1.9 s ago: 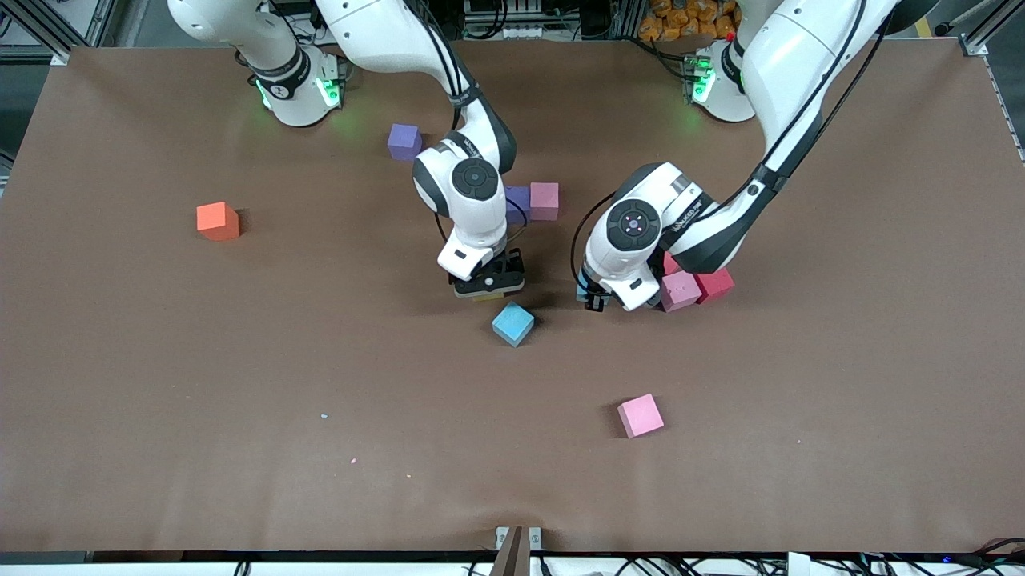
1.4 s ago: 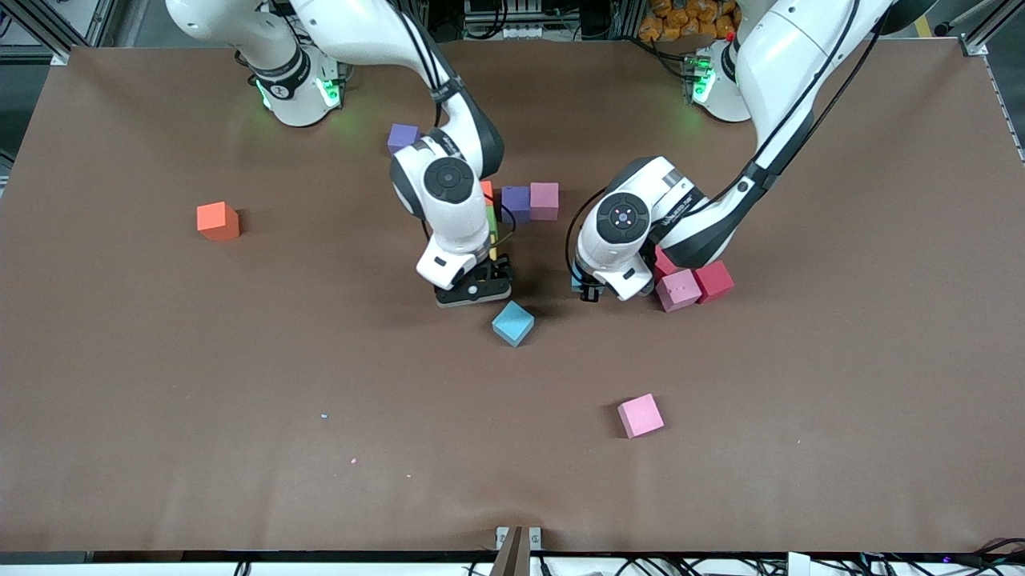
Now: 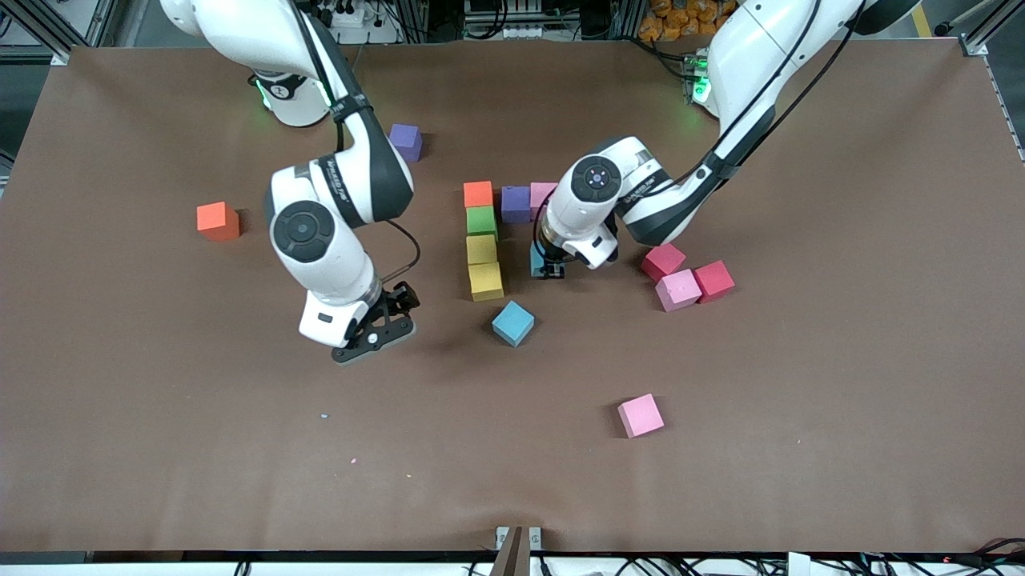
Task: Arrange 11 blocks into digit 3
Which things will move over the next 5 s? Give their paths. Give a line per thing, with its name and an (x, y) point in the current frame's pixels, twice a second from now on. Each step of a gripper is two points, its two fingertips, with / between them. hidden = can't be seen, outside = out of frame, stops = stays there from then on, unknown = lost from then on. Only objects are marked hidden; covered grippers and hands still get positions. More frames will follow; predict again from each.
blue block: (546, 261) (538, 256) (530, 251) (522, 251) (514, 252) stops
robot's left gripper: (545, 271)/(543, 248) (533, 260)/(529, 237) (528, 259)/(526, 237) (519, 261)/(518, 239) (512, 262)/(511, 241) (509, 262)/(508, 239) (510, 272)/(508, 235) (515, 266)/(514, 228) (568, 306)/(567, 265) (628, 328)/(635, 286) (627, 287)/(652, 253)
robot's right gripper: (358, 337)/(405, 317) (354, 341)/(402, 319) (354, 344)/(403, 322) (345, 350)/(394, 329) (353, 344)/(400, 323) (344, 351)/(392, 330) (349, 347)/(398, 323) (335, 350)/(386, 327) (330, 354)/(381, 332) (323, 354)/(374, 333) (336, 353)/(387, 331)

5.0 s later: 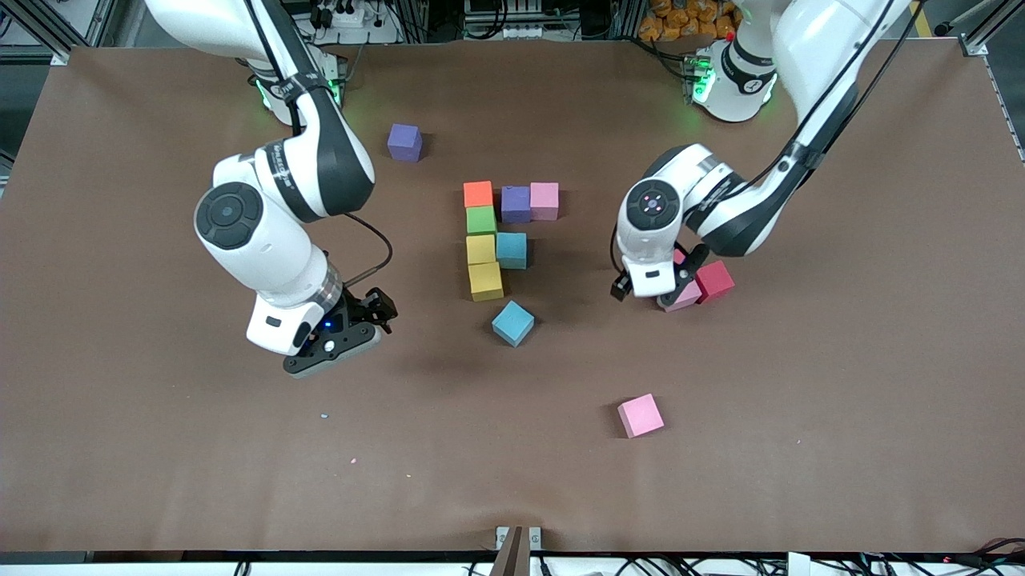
red block: (663, 261) (663, 261) (663, 261) (663, 261) (663, 261) (662, 262) (658, 262) (629, 260) (588, 255) (564, 256) (555, 254)
robot's left gripper: (626, 288)/(651, 254) (656, 258)/(686, 227) (661, 262)/(692, 233) (653, 270)/(683, 243) (647, 271)/(676, 244) (653, 275)/(682, 248) (660, 275)/(678, 257) (628, 273)/(641, 251) (587, 265)/(597, 241) (564, 268)/(570, 244) (562, 271)/(562, 247)
robot's right gripper: (336, 353)/(386, 331) (335, 358)/(386, 336) (335, 357)/(386, 335) (335, 351)/(385, 329) (336, 349)/(385, 327) (337, 348)/(387, 325) (333, 346)/(382, 324) (331, 343)/(380, 321) (326, 340)/(375, 318) stops

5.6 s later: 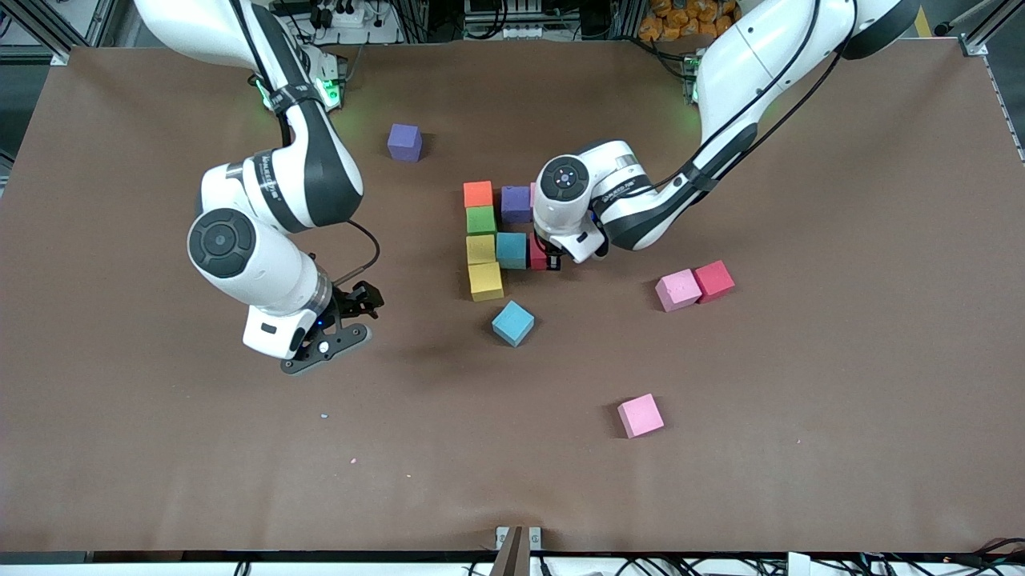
robot's left gripper: (551, 262)/(552, 238) (547, 258)/(548, 234) (547, 258)/(548, 233) (550, 266)/(552, 230) (550, 265)/(551, 233) (550, 266)/(551, 232) (549, 264)/(550, 240) (549, 270)/(550, 235) (539, 266)/(540, 226) (569, 281)/(573, 237) (647, 315)/(656, 270)
robot's right gripper: (324, 337)/(372, 315) (324, 337)/(372, 315) (324, 337)/(372, 315) (325, 337)/(372, 314) (330, 337)/(377, 313) (358, 341)/(405, 318) (384, 348)/(429, 325) (389, 346)/(434, 323) (415, 343)/(459, 322) (445, 343)/(487, 324) (482, 326)/(521, 308)

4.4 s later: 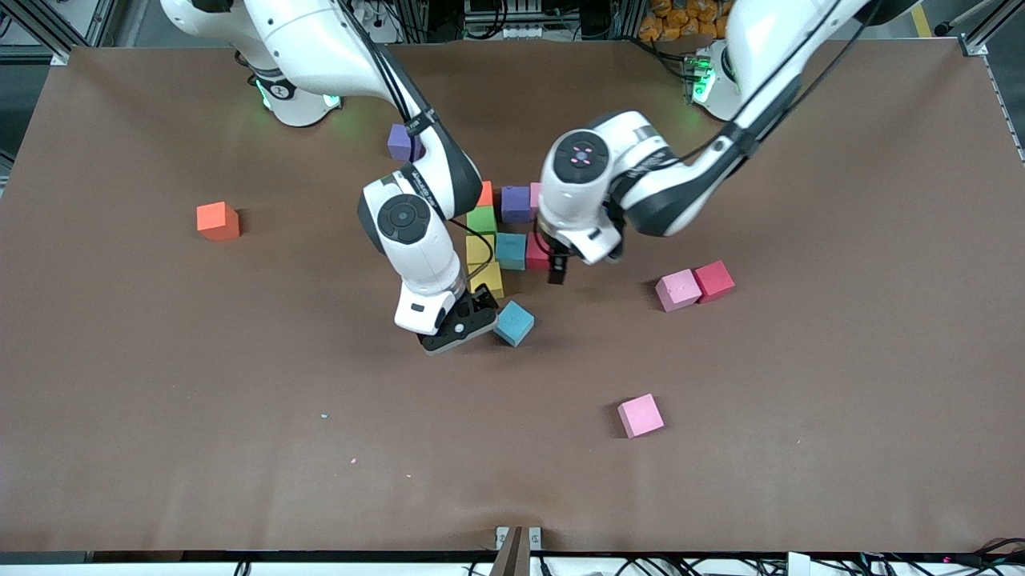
blue block: (512, 323) (512, 323) (512, 323) (514, 324) (514, 325) (514, 325) (517, 325) (518, 326) (505, 340) (474, 342) (493, 320)
robot's left gripper: (556, 275)/(558, 232) (635, 311)/(643, 265) (668, 334)/(686, 291) (666, 356)/(690, 318) (673, 346)/(672, 301) (687, 329)/(680, 286) (689, 319)/(681, 278) (687, 316)/(679, 274) (682, 309)/(676, 268) (677, 307)/(671, 267) (672, 303)/(669, 275)
robot's right gripper: (442, 343)/(484, 323) (477, 329)/(517, 310) (480, 330)/(518, 310) (485, 329)/(522, 308) (491, 331)/(529, 310) (495, 334)/(531, 313) (503, 334)/(539, 313) (510, 335)/(532, 321) (495, 350)/(518, 338) (459, 350)/(484, 344) (481, 324)/(506, 321)

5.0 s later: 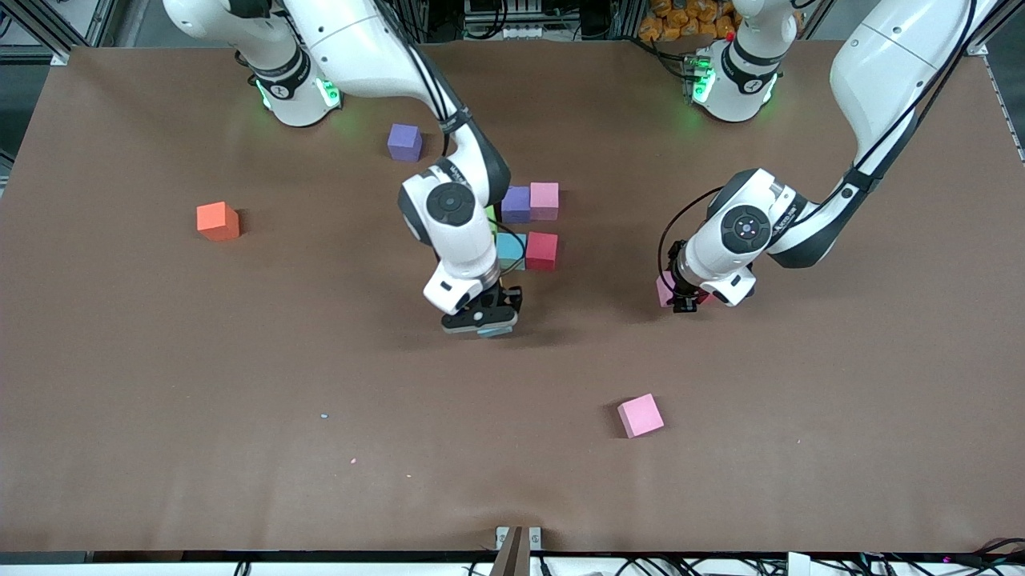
pink block: (676, 288) (674, 298) (667, 307) (653, 310) (639, 313) (630, 317) (617, 319) (604, 322) (594, 320) (586, 311) (579, 309)
robot's left gripper: (672, 303)/(669, 275) (672, 310)/(669, 286) (665, 319)/(662, 294) (656, 322)/(655, 298) (630, 322)/(631, 298) (628, 328)/(630, 304) (610, 328)/(615, 304) (593, 326)/(601, 304) (582, 324)/(594, 303) (573, 311)/(589, 292) (567, 310)/(583, 292)
robot's right gripper: (480, 325)/(505, 322) (478, 321)/(502, 319) (475, 324)/(499, 321) (475, 320)/(499, 317) (475, 313)/(499, 311) (475, 313)/(499, 310) (473, 313)/(497, 310) (471, 312)/(495, 311) (464, 312)/(496, 310) (457, 314)/(499, 312) (442, 318)/(487, 316)

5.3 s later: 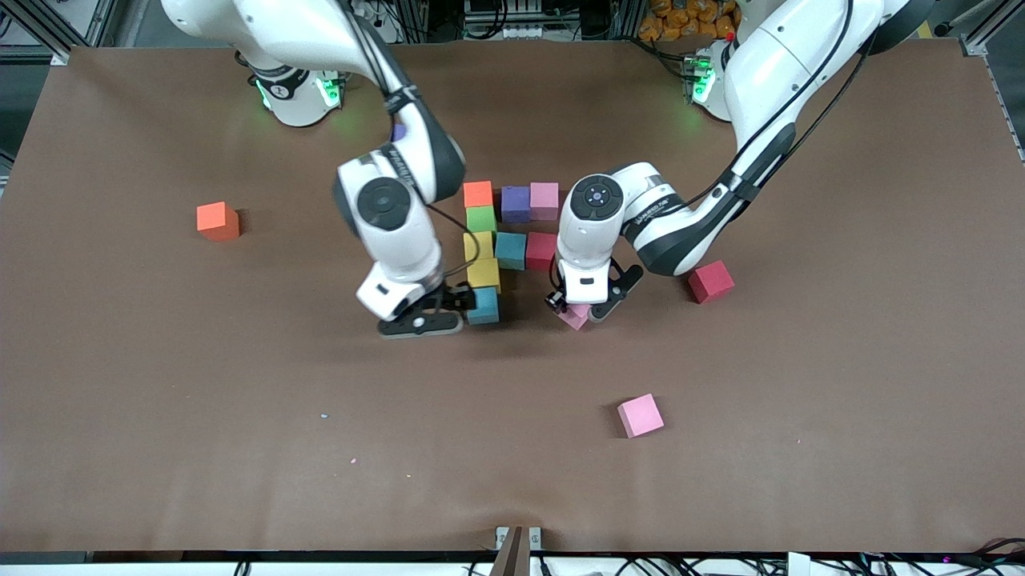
pink block: (575, 309) (562, 309) (548, 306) (539, 308) (530, 309) (524, 308) (519, 307) stops
robot's left gripper: (562, 309)/(578, 292) (553, 315)/(565, 293) (538, 314)/(541, 291) (529, 317)/(529, 294) (520, 318)/(518, 295) (516, 317)/(515, 293) (511, 318)/(510, 294) (508, 317)/(507, 293) (508, 325)/(506, 286) (521, 331)/(519, 288) (567, 347)/(564, 302)
robot's right gripper: (414, 321)/(461, 317) (315, 322)/(365, 316) (251, 309)/(302, 308) (186, 313)/(240, 304) (97, 270)/(155, 256) (70, 247)/(134, 234) (60, 239)/(126, 227) (53, 224)/(120, 213) (59, 227)/(126, 214) (67, 231)/(134, 217) (56, 236)/(123, 224)

